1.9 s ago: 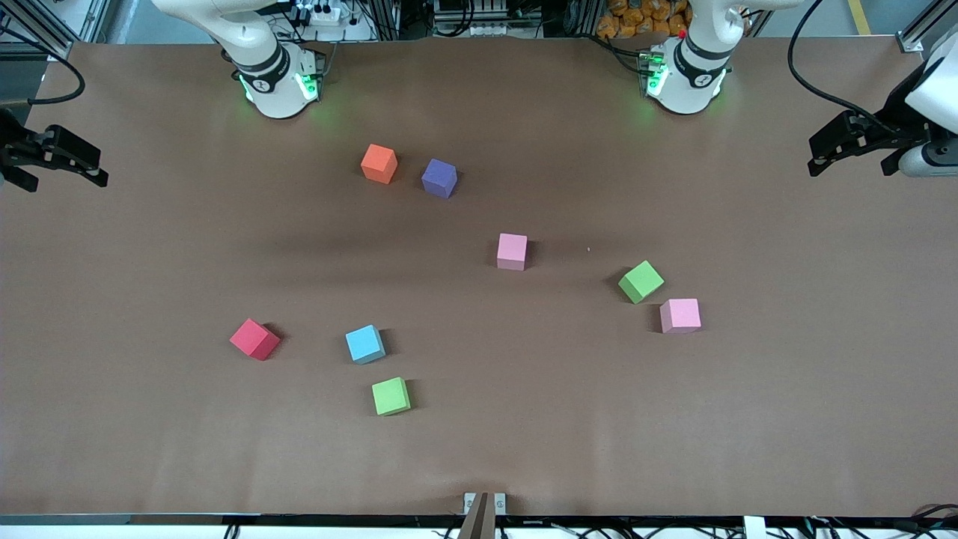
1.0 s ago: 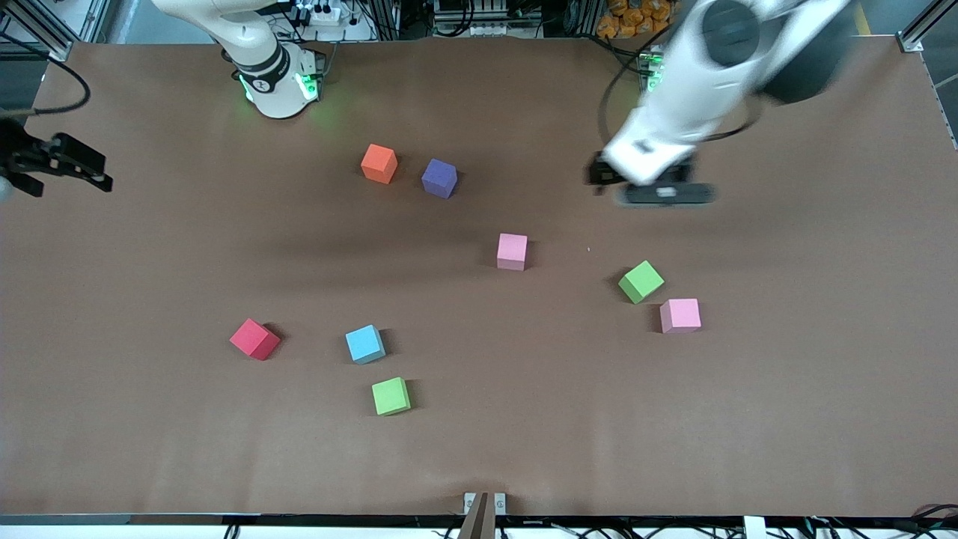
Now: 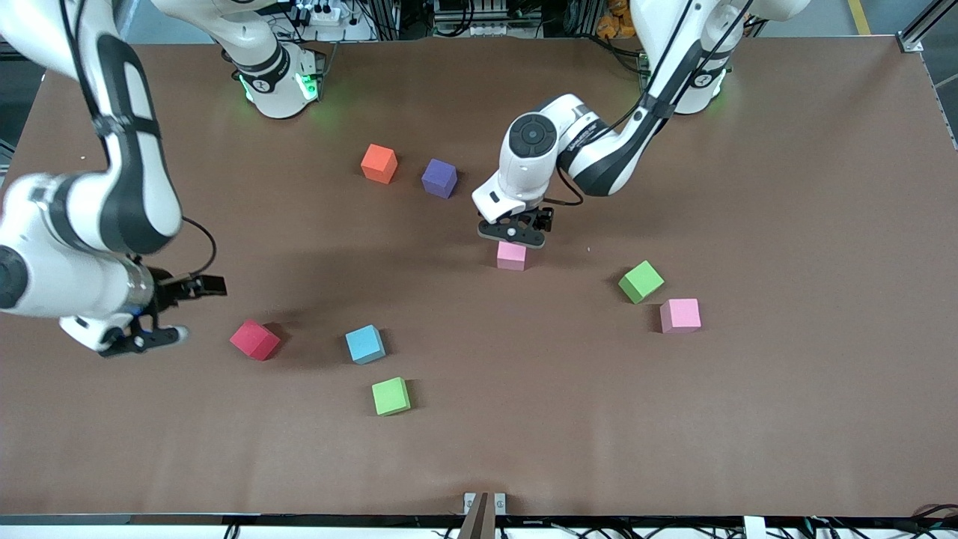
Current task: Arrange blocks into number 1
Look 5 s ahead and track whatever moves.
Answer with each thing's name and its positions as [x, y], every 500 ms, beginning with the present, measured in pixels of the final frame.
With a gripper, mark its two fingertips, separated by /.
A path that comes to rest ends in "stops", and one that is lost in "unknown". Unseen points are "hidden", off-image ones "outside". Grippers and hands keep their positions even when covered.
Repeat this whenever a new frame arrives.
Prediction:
pink block: [512, 252] [512, 252] [512, 252] [512, 252] [511, 225] hidden hidden hidden [485, 132] [485, 132] hidden
red block: [254, 340] [254, 340] [254, 340] [254, 340] [254, 340] [254, 340] [254, 340] [254, 340] [260, 338] [291, 329] [316, 320]
robot's left gripper: [492, 222]/[532, 230] [495, 229]/[533, 237] [495, 241]/[533, 248] [500, 248]/[526, 253] [496, 230]/[520, 230] [480, 163]/[501, 162] [480, 139]/[501, 138] [477, 131]/[498, 131] [473, 130]/[496, 130] [457, 136]/[493, 135] [445, 154]/[483, 157]
robot's right gripper: [178, 302]/[223, 292] [205, 357]/[242, 329] [226, 351]/[257, 320] [228, 357]/[257, 325] [230, 355]/[259, 323] [231, 353]/[261, 323] [234, 353]/[264, 323] [243, 347]/[262, 329] [249, 343]/[268, 326] [278, 331]/[298, 317] [303, 318]/[325, 308]

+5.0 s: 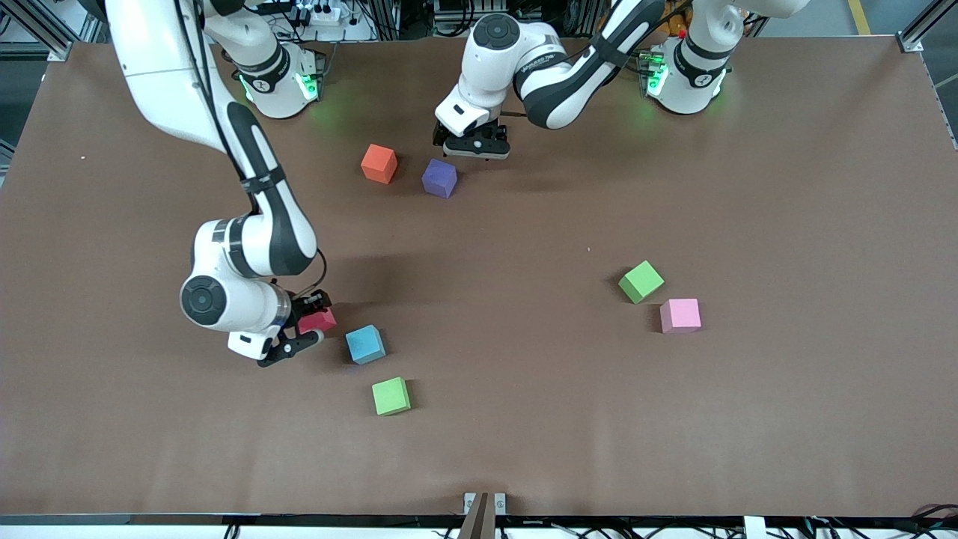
purple block: [439, 178] [439, 178] [439, 178] [439, 178] [439, 178] [441, 181] [452, 181] [468, 179] [477, 173] [479, 165] [479, 162]
red block: [316, 320] [319, 317] [322, 314] [325, 311] [330, 309] [332, 308] [344, 305] [363, 299] [396, 283] [416, 267] [425, 260]
robot's left gripper: [445, 153]/[484, 156] [434, 164]/[472, 169] [425, 166]/[462, 172] [421, 166]/[457, 172] [424, 170]/[459, 175] [429, 180]/[452, 184] [434, 185]/[457, 188] [459, 188]/[482, 189] [464, 172]/[486, 173] [468, 168]/[490, 168] [466, 161]/[489, 162]
robot's right gripper: [301, 319]/[323, 308] [334, 306]/[359, 299] [308, 310]/[333, 305] [310, 308]/[334, 304] [314, 306]/[338, 301] [315, 306]/[339, 301] [316, 306]/[341, 301] [335, 299]/[360, 296] [385, 277]/[410, 275] [396, 259]/[422, 259] [420, 244]/[445, 243]

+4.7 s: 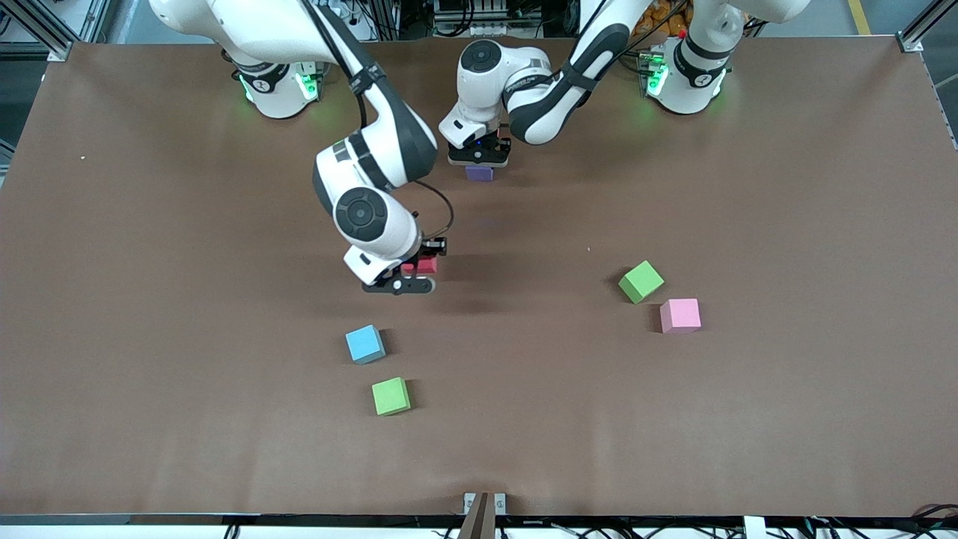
red block: [421, 262] [427, 259] [433, 257] [442, 251] [464, 228] [481, 204] [484, 189] [483, 186] stops
robot's left gripper: [467, 164]/[489, 165] [467, 160]/[489, 162] [465, 158]/[492, 160] [461, 160]/[498, 160] [491, 170]/[531, 165] [542, 204]/[585, 200] [607, 246]/[652, 243] [612, 261]/[655, 260] [624, 278]/[663, 269] [627, 290]/[662, 274] [628, 289]/[663, 275]
robot's right gripper: [407, 253]/[433, 253] [420, 243]/[446, 243] [418, 244]/[444, 245] [430, 243]/[456, 245] [452, 224]/[477, 226] [473, 196]/[496, 198] [474, 184]/[497, 187] [470, 184]/[493, 186] [468, 180]/[491, 182] [468, 177]/[491, 178] [469, 172]/[493, 175]

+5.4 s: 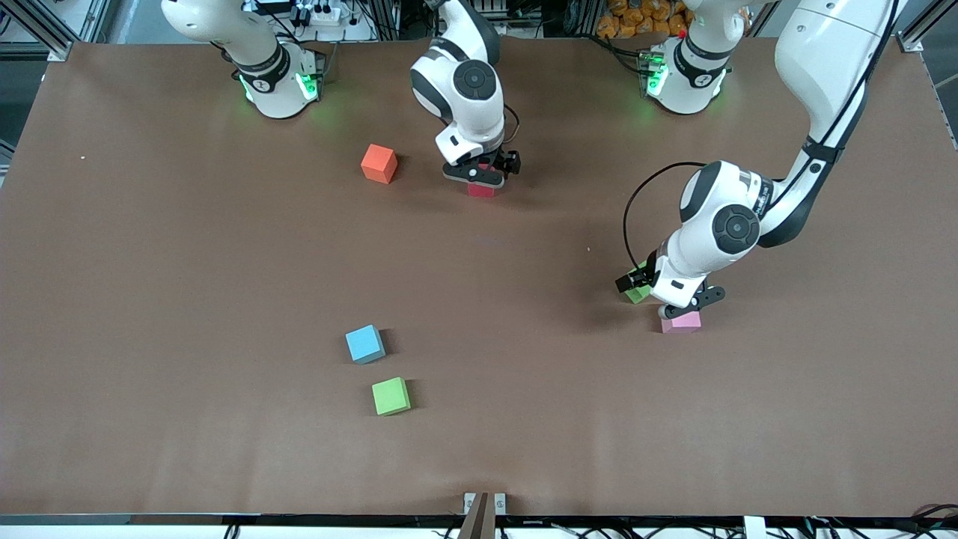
green block: [641, 281] [641, 281] [642, 281] [628, 275] [563, 243] [506, 213] [491, 206] [484, 204] stops
light blue block: [365, 344] [365, 344] [365, 344] [365, 344] [366, 344] [368, 343] [375, 337] [384, 330] [391, 312] [395, 296] [440, 268]
robot's left gripper: [624, 288]/[659, 274] [632, 289]/[668, 276] [631, 286]/[663, 277] [620, 283]/[645, 278] [534, 236]/[560, 237] [483, 202]/[509, 205] [467, 203]/[492, 205] [465, 201]/[490, 203] [466, 200]/[493, 201] [460, 203]/[498, 203] [549, 249]/[593, 244]
robot's right gripper: [469, 168]/[504, 175] [436, 208]/[475, 215] [377, 265]/[419, 267] [344, 316]/[387, 307] [343, 337]/[382, 323] [349, 343]/[386, 325] [349, 352]/[379, 337] [367, 339]/[390, 330] [378, 307]/[401, 299] [384, 289]/[407, 283] [434, 262]/[457, 258]

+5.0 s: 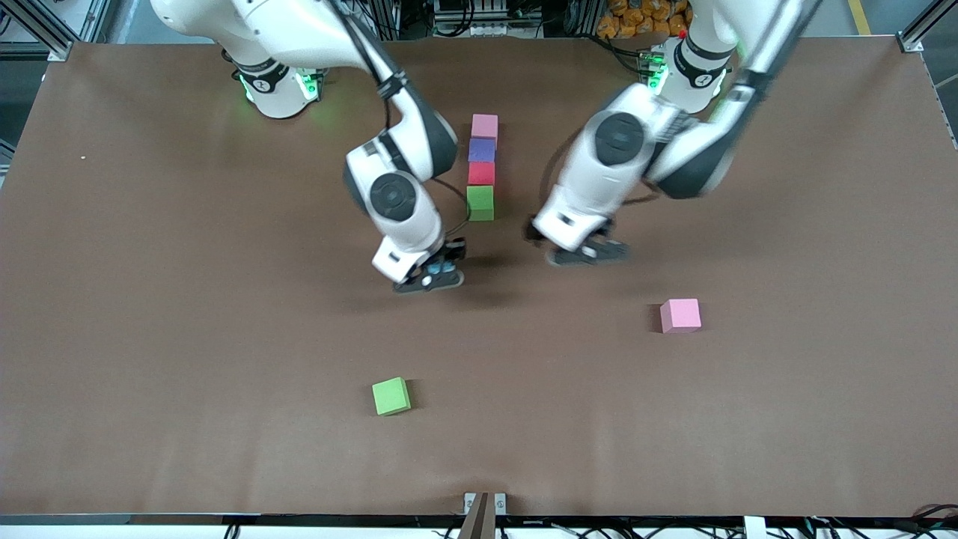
light blue block: [439, 269] [462, 248] [486, 227] stops
robot's left gripper: [539, 245]/[583, 240] [644, 270]/[692, 269] [657, 261]/[707, 262] [669, 250]/[722, 251] [676, 241]/[733, 241] [703, 222]/[764, 221] [778, 208]/[841, 201] [804, 202]/[867, 193] [783, 188]/[846, 182] [789, 189]/[852, 182] [795, 178]/[860, 172]
robot's right gripper: [429, 264]/[453, 260] [469, 235]/[492, 232] [475, 227]/[497, 225] [474, 226]/[496, 223] [472, 228]/[494, 225] [466, 228]/[495, 225] [440, 249]/[481, 248] [316, 307]/[358, 304] [177, 307]/[219, 299] [155, 264]/[204, 255] [118, 220]/[176, 211]

